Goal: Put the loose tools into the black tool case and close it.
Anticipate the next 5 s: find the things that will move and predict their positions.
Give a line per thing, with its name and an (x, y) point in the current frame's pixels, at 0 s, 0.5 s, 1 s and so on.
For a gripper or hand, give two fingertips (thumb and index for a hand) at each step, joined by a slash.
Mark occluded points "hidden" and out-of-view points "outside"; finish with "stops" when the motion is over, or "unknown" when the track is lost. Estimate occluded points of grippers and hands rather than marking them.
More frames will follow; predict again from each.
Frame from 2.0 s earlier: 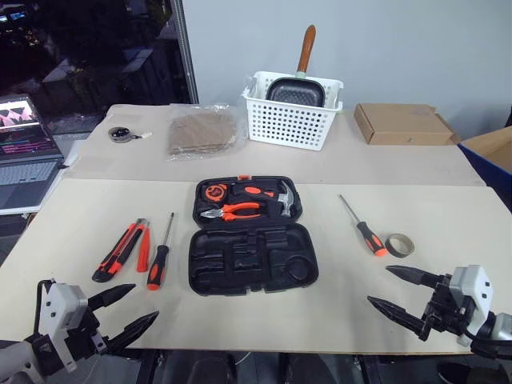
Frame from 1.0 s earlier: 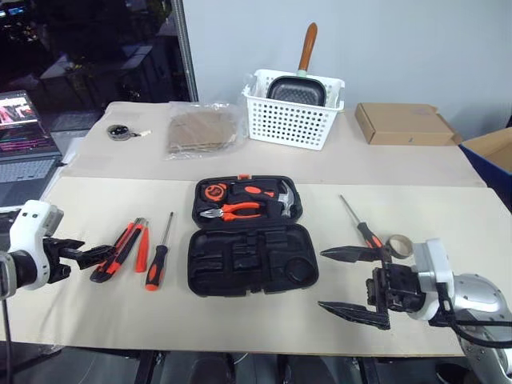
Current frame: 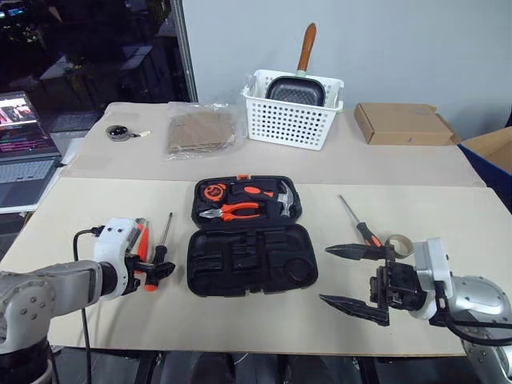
black and orange screwdriver: (159, 258) (158, 256) (197, 208) (232, 238) (229, 237) (227, 234) (227, 234) (228, 235) (219, 235) (221, 236) (226, 236)
black plastic tool case: (250, 236) (250, 236) (252, 236) (252, 237) (250, 236) (248, 233) (248, 233) (250, 235) (237, 235) (238, 236) (242, 236)
left gripper: (154, 269)/(175, 266) (150, 269)/(162, 266) (183, 216)/(192, 224) (213, 234)/(214, 242) (214, 233)/(214, 242) (218, 218)/(219, 237) (224, 222)/(226, 228) (222, 229)/(225, 233) (214, 234)/(217, 238) (220, 231)/(223, 235) (218, 218)/(222, 222)
right gripper: (325, 250)/(318, 295) (328, 249)/(321, 294) (337, 245)/(325, 286) (347, 245)/(332, 283) (363, 247)/(346, 284) (362, 250)/(348, 289) (363, 246)/(347, 284) (360, 237)/(343, 273) (359, 240)/(342, 275) (351, 241)/(336, 280) (344, 240)/(330, 280)

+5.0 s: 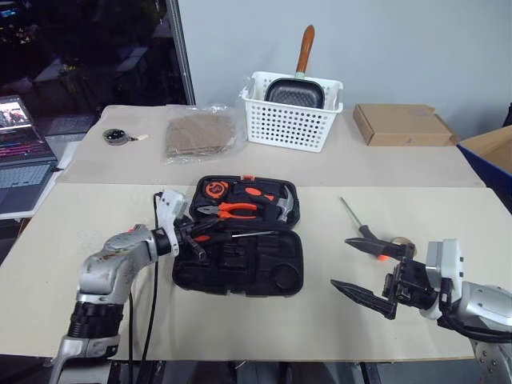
black and orange screwdriver: (226, 236) (227, 235) (227, 234) (223, 234) (224, 235) (222, 234) stops
black and orange screwdriver: (366, 232) (368, 232) (366, 233) (364, 230) (365, 231) (360, 230) (320, 219) (254, 246) (249, 246) stops
orange voltage tester pen: hidden (144, 251) hidden hidden (140, 255) hidden (130, 258) stops
black plastic tool case: (242, 236) (242, 235) (242, 235) (238, 234) (239, 234) (236, 234) stops
left gripper: (218, 218)/(222, 222) (225, 231)/(228, 234) (228, 229)/(231, 232) (222, 217)/(226, 219) (228, 216)/(243, 250) (227, 233)/(240, 274) (187, 235)/(208, 273) (142, 256)/(162, 298) (135, 266)/(154, 309) (138, 256)/(158, 300) (142, 254)/(162, 297)
right gripper: (344, 240)/(330, 280) (342, 236)/(326, 274) (342, 234)/(326, 274) (359, 215)/(333, 242) (371, 222)/(348, 239) (365, 234)/(350, 241) (330, 218)/(321, 230) (262, 240)/(261, 250) (259, 241)/(258, 251) (258, 240)/(256, 250) (256, 237)/(254, 246)

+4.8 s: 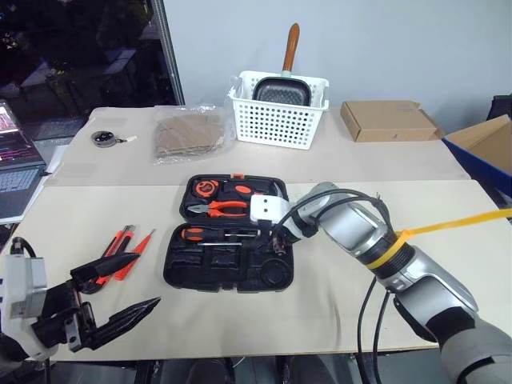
orange voltage tester pen: (134, 256) (134, 256) (132, 257) (135, 255) (138, 254) (138, 254) (139, 253) (139, 253) (139, 253) (164, 249) (189, 245)
left gripper: (141, 254)/(161, 298) (145, 254)/(165, 296) (149, 252)/(169, 294) (150, 260)/(168, 303) (154, 258)/(170, 302) (204, 234)/(219, 278) (150, 234)/(177, 255) (129, 241)/(159, 251) (133, 258)/(162, 262) (155, 250)/(173, 256) (178, 242)/(184, 250)
right gripper: (258, 239)/(256, 250) (253, 235)/(252, 242) (246, 231)/(246, 235) (243, 239)/(243, 243) (253, 213)/(251, 220) (382, 229)/(363, 254) (338, 211)/(327, 245) (310, 215)/(307, 255) (298, 231)/(300, 275) (301, 237)/(301, 281) (304, 242)/(303, 287)
human hand: outside outside outside (8, 171)/(26, 174) (21, 163)/(43, 166) (10, 169)/(30, 170) (11, 161)/(30, 162) outside outside outside outside

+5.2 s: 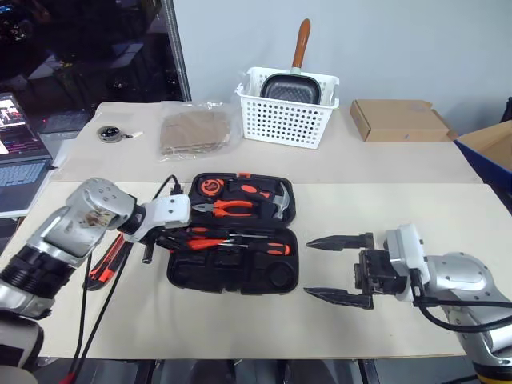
orange voltage tester pen: (198, 244) (214, 249) (210, 251) (210, 248) (214, 246) (213, 249) (212, 251) stops
left gripper: (187, 239)/(188, 248) (205, 245)/(205, 254) (202, 247)/(203, 257) (216, 230)/(216, 254) (222, 231)/(224, 235) (218, 229)/(221, 233) (215, 227)/(218, 230) (214, 226)/(217, 230) (219, 250)/(222, 254) (217, 250)/(219, 254) (208, 250)/(210, 254)

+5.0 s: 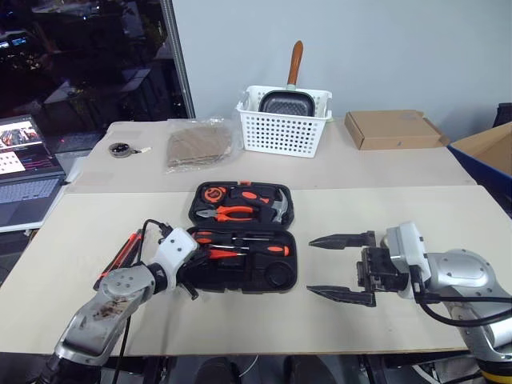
black and orange utility knife: (119, 262) (116, 263) (116, 260) (117, 257) (115, 257) (114, 258) (111, 258) (114, 257) (124, 249) (172, 236) (216, 271)
left gripper: (208, 250)/(210, 254) (197, 258)/(199, 262) (202, 247)/(205, 251) (207, 235)/(210, 239) (214, 242)/(216, 246) (210, 239)/(214, 242) (142, 208)/(154, 212) (106, 250)/(114, 252) (117, 252)/(128, 256) (158, 236)/(167, 252) (197, 267)/(200, 283)
right gripper: (308, 243)/(306, 286) (306, 242)/(304, 286) (303, 242)/(302, 286) (301, 242)/(299, 286) (301, 242)/(299, 286) (301, 242)/(298, 286) (299, 243)/(297, 287) (295, 243)/(294, 287) (295, 245)/(294, 289) (305, 252)/(303, 295) (328, 260)/(323, 301)

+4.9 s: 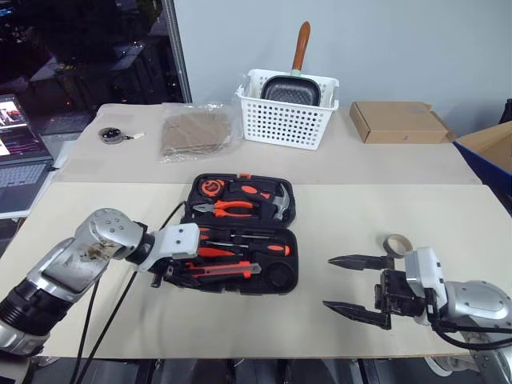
left gripper: (197, 267)/(199, 284) (200, 266)/(202, 281) (213, 262)/(216, 271) (225, 258)/(228, 261) (221, 263)/(224, 266) (217, 268)/(220, 272) (213, 280)/(215, 283) (214, 278)/(216, 281) (214, 280)/(216, 283) (218, 264)/(221, 267) (214, 270)/(216, 274)

